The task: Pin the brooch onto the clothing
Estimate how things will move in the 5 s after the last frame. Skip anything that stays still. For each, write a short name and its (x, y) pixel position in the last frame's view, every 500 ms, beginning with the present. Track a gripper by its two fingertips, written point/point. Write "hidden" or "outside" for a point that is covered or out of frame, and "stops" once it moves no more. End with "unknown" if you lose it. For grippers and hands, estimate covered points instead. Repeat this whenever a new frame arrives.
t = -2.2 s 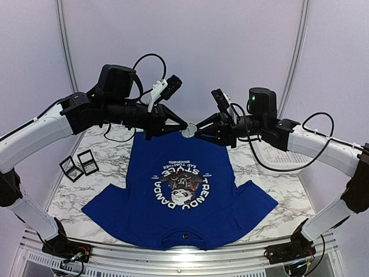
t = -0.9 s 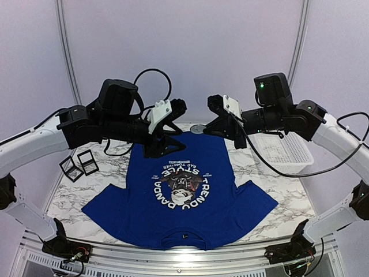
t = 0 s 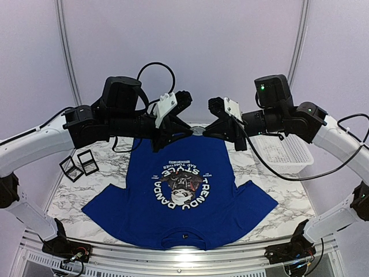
round silver brooch: (198, 131) (201, 115) (205, 103) (208, 102) (208, 103) (208, 105) (207, 106) (207, 107) (209, 120) (207, 132) (206, 132)
robot's left gripper: (190, 130)/(192, 133) (193, 134)/(193, 134) (202, 109)/(202, 109) (205, 110)/(205, 110) (205, 110)/(205, 110) (204, 113)/(204, 113) (204, 114)/(204, 114) (196, 111)/(204, 125) (186, 100)/(195, 115) (198, 127)/(202, 137) (202, 125)/(204, 131)
robot's right gripper: (203, 135)/(203, 135) (206, 141)/(207, 126) (213, 115)/(212, 104) (205, 112)/(204, 109) (204, 111)/(204, 109) (210, 115)/(208, 102) (214, 106)/(213, 104) (212, 105)/(212, 105) (212, 129)/(212, 129) (209, 132)/(209, 132) (208, 132)/(208, 132)

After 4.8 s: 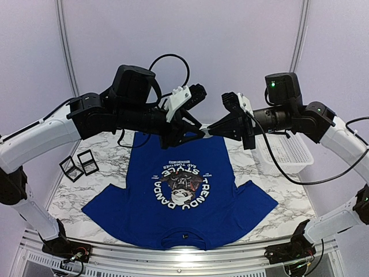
round silver brooch: (206, 133) (206, 131) (207, 130) (207, 124) (205, 111) (205, 112) (204, 118) (202, 127) (201, 131) (201, 129) (198, 126)
robot's left gripper: (200, 127)/(203, 135) (201, 125)/(203, 132) (204, 129)/(204, 129) (203, 123)/(203, 123) (201, 111)/(201, 111) (201, 113)/(201, 113) (189, 115)/(199, 131) (190, 121)/(195, 133) (194, 133)/(195, 133) (195, 132)/(195, 132) (193, 123)/(197, 130)
robot's right gripper: (209, 133)/(209, 133) (208, 132)/(208, 132) (208, 140)/(209, 120) (208, 125)/(209, 113) (208, 122)/(207, 116) (209, 116)/(209, 116) (210, 113)/(210, 113) (207, 132)/(207, 132) (205, 134)/(205, 134) (204, 130)/(204, 130) (201, 129)/(201, 129)

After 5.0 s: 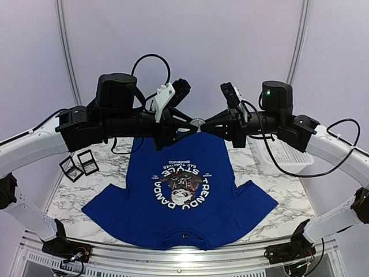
robot's left gripper: (192, 122)/(197, 130) (190, 118)/(196, 127) (192, 121)/(196, 127) (192, 121)/(195, 125) (189, 117)/(196, 126) (193, 121)/(195, 124) (189, 118)/(197, 129) (166, 122)/(177, 132) (135, 183)/(145, 185) (139, 200)/(149, 207) (143, 205)/(146, 208)
robot's right gripper: (201, 128)/(201, 128) (199, 126)/(199, 126) (199, 126)/(199, 126) (198, 126)/(198, 126) (198, 126)/(198, 126) (198, 125)/(198, 125) (198, 127)/(198, 127) (201, 130)/(201, 130) (182, 157)/(182, 157) (163, 184)/(163, 184) (159, 194)/(159, 194)

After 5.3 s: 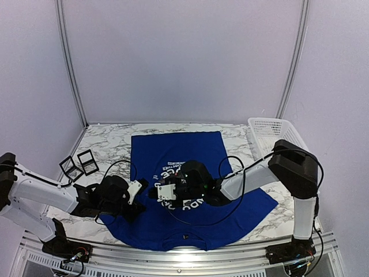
robot's left gripper: (145, 209)/(145, 209) (142, 205)/(142, 205) (141, 199)/(141, 199) (141, 201)/(141, 201) (136, 194)/(141, 197) (138, 197)/(146, 206) (142, 202)/(143, 203) stops
robot's right gripper: (154, 195)/(154, 195) (155, 196)/(155, 196) (152, 199)/(152, 199) (153, 199)/(153, 199) (154, 198)/(154, 198) (155, 196)/(155, 196) (155, 198)/(155, 198) (152, 201)/(152, 201) (152, 203)/(152, 203) (154, 202)/(154, 202) (154, 196)/(154, 196)

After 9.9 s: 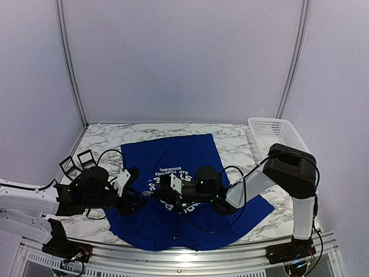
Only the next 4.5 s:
robot's left gripper: (141, 195)/(146, 201) (139, 192)/(143, 197) (141, 194)/(145, 202) (142, 197)/(145, 203) (144, 198)/(146, 203) (146, 201)/(146, 201) (146, 202)/(146, 202) (146, 201)/(146, 201) (144, 198)/(144, 198) (143, 196)/(143, 196)
robot's right gripper: (152, 195)/(152, 195) (154, 199)/(154, 199) (155, 201)/(155, 201) (154, 201)/(154, 201) (153, 201)/(153, 201) (153, 200)/(153, 200) (152, 203)/(151, 196) (149, 200)/(149, 195) (148, 196)/(148, 193) (147, 193)/(148, 191)

